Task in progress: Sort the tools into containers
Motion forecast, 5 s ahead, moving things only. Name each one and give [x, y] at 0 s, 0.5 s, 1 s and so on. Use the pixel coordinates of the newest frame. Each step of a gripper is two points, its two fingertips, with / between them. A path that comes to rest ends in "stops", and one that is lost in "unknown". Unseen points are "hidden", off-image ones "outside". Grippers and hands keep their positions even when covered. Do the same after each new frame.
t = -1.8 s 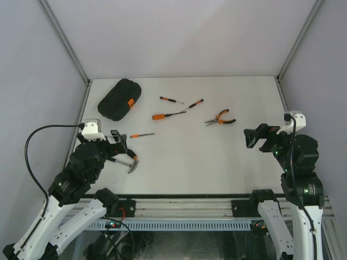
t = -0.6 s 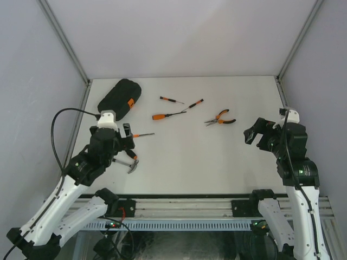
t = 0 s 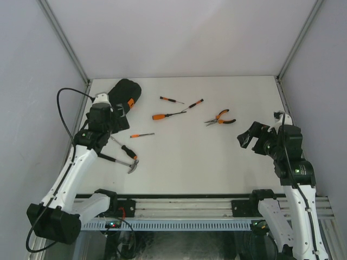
black tool case with orange latch: [119, 100] [119, 100] [119, 100] [119, 100] [119, 100] [119, 100] [121, 100] [126, 100] [133, 103] [144, 108] [157, 112]
large orange-handled screwdriver: [168, 115] [168, 115] [168, 115] [168, 115] [168, 115] [168, 115] [168, 115] [168, 115] [169, 116] [170, 119] [175, 124]
robot's left gripper: [106, 126]/[125, 121] [107, 112]/[125, 105] [109, 95]/[126, 88] [106, 91]/[121, 85] [100, 89]/[113, 82] [100, 87]/[113, 82] [105, 94]/[117, 89] [111, 96]/[122, 91] [127, 97]/[137, 96] [134, 102]/[145, 100] [143, 109]/[154, 106]
robot's right gripper: [239, 136]/[256, 141] [234, 137]/[251, 142] [232, 139]/[248, 143] [229, 138]/[245, 143] [228, 140]/[244, 144] [227, 140]/[243, 144] [227, 141]/[242, 144] [226, 141]/[241, 144] [226, 141]/[241, 144] [226, 142]/[241, 144] [226, 145]/[241, 147]

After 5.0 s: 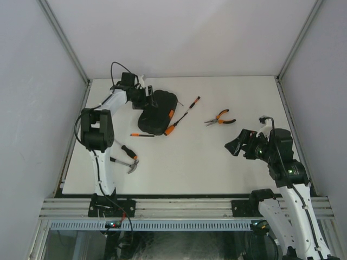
black tool case with orange latch: [158, 113] [163, 114] [163, 114] [165, 118] [169, 123] [178, 132] [185, 140] [185, 145] stops
large orange-handled screwdriver: [176, 124] [181, 127] [182, 128] [182, 128] [187, 128] [201, 130] [207, 130] stops
small black and orange screwdriver: [174, 99] [178, 95] [182, 93] stops
robot's left gripper: [146, 109]/[157, 107] [151, 109]/[163, 108] [153, 105]/[166, 104] [157, 108]/[168, 107] [163, 115]/[174, 114] [170, 125]/[182, 123] [174, 135]/[186, 133] [173, 143]/[185, 141] [160, 133]/[176, 133] [145, 120]/[163, 118] [149, 125]/[165, 124]
robot's right gripper: [226, 145]/[241, 147] [226, 146]/[241, 148] [226, 146]/[241, 148] [226, 146]/[240, 148] [225, 147]/[240, 149] [225, 148]/[240, 150] [226, 147]/[240, 152] [223, 145]/[237, 150] stops

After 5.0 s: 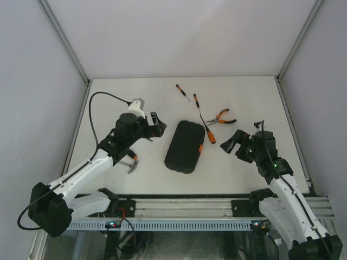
black tool case with orange latch: [185, 147] [185, 147] [185, 147] [185, 147] [186, 147] [187, 148] [187, 150] [188, 153] stops
robot's left gripper: [149, 125]/[165, 125] [160, 128]/[175, 129] [167, 139]/[179, 140] [171, 141]/[181, 142] [173, 141]/[179, 141] [173, 144]/[177, 143] [172, 147]/[176, 146] [172, 153]/[177, 153] [169, 154]/[178, 153] [171, 154]/[179, 153] [173, 153]/[180, 153]
robot's right gripper: [221, 145]/[235, 152] [220, 149]/[233, 155] [216, 151]/[227, 157] [214, 152]/[225, 157] [213, 152]/[224, 157] [210, 152]/[220, 157] [203, 151]/[213, 157] [198, 149]/[206, 155] [197, 149]/[205, 155] [199, 151]/[207, 158] [196, 150]/[202, 157]

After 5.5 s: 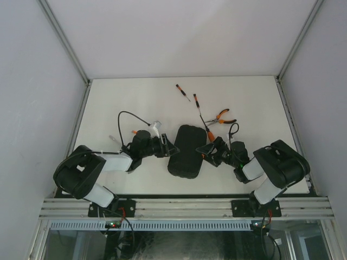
black tool case with orange latch: [187, 152] [188, 151] [188, 150] [189, 149] [189, 149] [191, 150] [194, 152] [197, 153] [201, 153] [197, 154] [192, 155]
robot's left gripper: [174, 151]/[180, 151] [174, 151]/[179, 150] [174, 150]/[179, 149] [175, 149]/[179, 148] [175, 149]/[178, 148] [175, 150]/[179, 149] [177, 153]/[181, 152] [175, 157]/[179, 156] [175, 153]/[180, 153] [180, 147]/[187, 147] [176, 152]/[184, 153]
robot's right gripper: [196, 149]/[201, 156] [197, 150]/[201, 156] [197, 148]/[204, 153] [197, 146]/[205, 151] [199, 145]/[207, 150] [202, 147]/[209, 150] [207, 150]/[213, 152] [215, 150]/[218, 152] [217, 151]/[220, 153] [211, 153]/[214, 155] [208, 154]/[210, 156]

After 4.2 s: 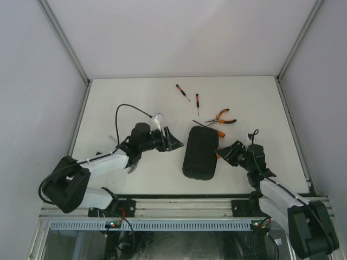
black tool case with orange latch: [201, 153] [195, 154] [192, 155] stops
robot's left gripper: [177, 145]/[183, 144] [178, 149]/[186, 149] [177, 152]/[185, 153] [177, 152]/[185, 153] [176, 152]/[184, 153] [176, 152]/[183, 153] [179, 148]/[187, 149] [174, 152]/[176, 152] [176, 155]/[176, 155] [177, 156]/[177, 156] [177, 157]/[177, 157]
robot's right gripper: [216, 151]/[219, 153] [208, 154]/[210, 156] [208, 154]/[211, 156] [216, 158]/[220, 161] [217, 156]/[222, 159] [214, 156]/[217, 158] [209, 151]/[213, 155] [208, 152]/[212, 155] [206, 152]/[212, 157] [204, 151]/[209, 156] [203, 151]/[209, 155]

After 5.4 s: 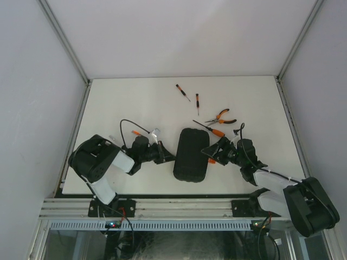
robot's right gripper: [202, 150]/[208, 155] [200, 144]/[205, 147] [191, 142]/[196, 145] [194, 141]/[203, 145] [202, 146]/[212, 151] [199, 148]/[208, 152] [198, 143]/[206, 147] [191, 142]/[198, 145] [183, 147]/[190, 150] [192, 143]/[203, 145] [205, 144]/[217, 148]

